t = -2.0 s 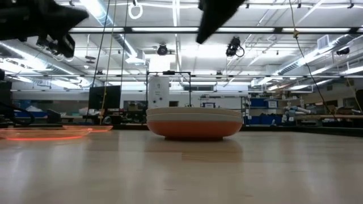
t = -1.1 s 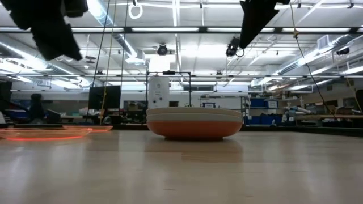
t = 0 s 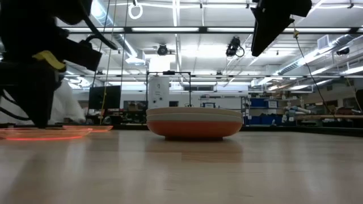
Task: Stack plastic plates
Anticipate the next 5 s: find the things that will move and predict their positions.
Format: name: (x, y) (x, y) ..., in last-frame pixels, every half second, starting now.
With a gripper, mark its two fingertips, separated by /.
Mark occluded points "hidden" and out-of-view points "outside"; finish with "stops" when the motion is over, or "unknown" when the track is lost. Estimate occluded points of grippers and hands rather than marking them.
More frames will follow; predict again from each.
translucent orange plastic plate: (44, 134) (44, 134) (45, 133) (51, 125) (77, 94) (100, 84) (101, 98) (93, 111) (88, 121) (89, 124) (90, 126)
robot's left gripper: (47, 119)/(44, 128) (60, 121)/(59, 129) (58, 128)/(58, 137) (60, 131)/(60, 132) (79, 94)/(79, 94) (108, 93)/(108, 93) (102, 105)/(102, 105) (94, 120)/(94, 120) (97, 120)/(97, 120) (95, 122)/(95, 122) (97, 125)/(97, 125)
robot's right gripper: (254, 55)/(253, 52) (259, 58)/(258, 54) (259, 58)/(258, 54) (259, 58)/(258, 54) (261, 59)/(260, 55) (273, 60)/(271, 58) (277, 54)/(273, 54) (268, 57)/(266, 56) (264, 58)/(262, 57) stops

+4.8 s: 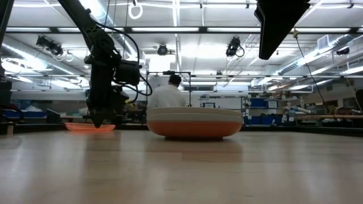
robot's left gripper: (98, 125)/(98, 125) (97, 123)/(98, 126) (90, 102)/(92, 105) (57, 71)/(59, 63) outside outside outside outside outside outside outside
robot's right gripper: (263, 59)/(262, 59) (264, 59)/(263, 59) (267, 58)/(265, 58) (253, 56)/(250, 56) (248, 43)/(244, 46) (269, 26)/(259, 30) (267, 27)/(258, 31) (252, 33)/(244, 36) (241, 28)/(234, 33) stops

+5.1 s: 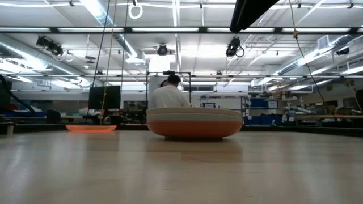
translucent orange plastic plate: hidden hidden hidden hidden (52, 92) (94, 77) (88, 75) (84, 94) (94, 107) (91, 114) (90, 122)
robot's left gripper: outside outside outside outside (14, 91)/(14, 91) (108, 71)/(108, 71) (92, 72)/(92, 72) (90, 94)/(90, 94) (102, 102)/(102, 102) (100, 110)/(100, 110) (99, 118)/(99, 118)
robot's right gripper: (240, 28)/(233, 32) (240, 28)/(233, 32) (239, 27)/(232, 31) (239, 27)/(231, 31) (262, 25)/(252, 30) outside/(342, 15) (292, 29)/(278, 28) (231, 60)/(226, 58) (223, 65)/(217, 62) (206, 68)/(203, 65) (203, 71)/(201, 69)

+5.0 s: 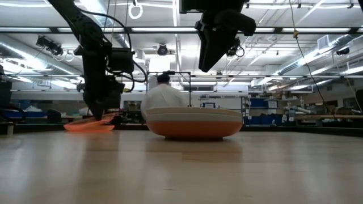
robot's left gripper: (99, 118)/(99, 118) (99, 117)/(100, 117) (95, 115)/(98, 118) (91, 114)/(96, 119) (98, 104)/(102, 109) (126, 81)/(129, 77) (136, 32)/(133, 23) (115, 23)/(111, 13) (95, 20)/(88, 10) (93, 21)/(86, 11) (98, 43)/(93, 34)
robot's right gripper: (203, 71)/(201, 69) (201, 70)/(198, 69) (202, 71)/(199, 69) (201, 70)/(198, 69) (193, 74)/(192, 72) (195, 72)/(195, 71) (206, 43)/(207, 45) (230, 38)/(230, 41) (253, 31)/(252, 35) (274, 29)/(272, 34) (280, 56)/(279, 57)

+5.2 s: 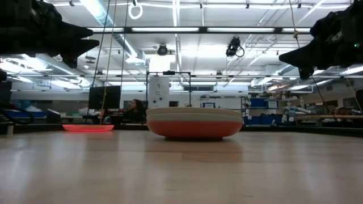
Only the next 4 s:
robot's left gripper: (98, 44)/(93, 34) (95, 38)/(95, 38) (94, 32)/(93, 32) (95, 36)/(94, 36) stops
robot's right gripper: (279, 58)/(278, 58) (275, 64)/(275, 64) stops

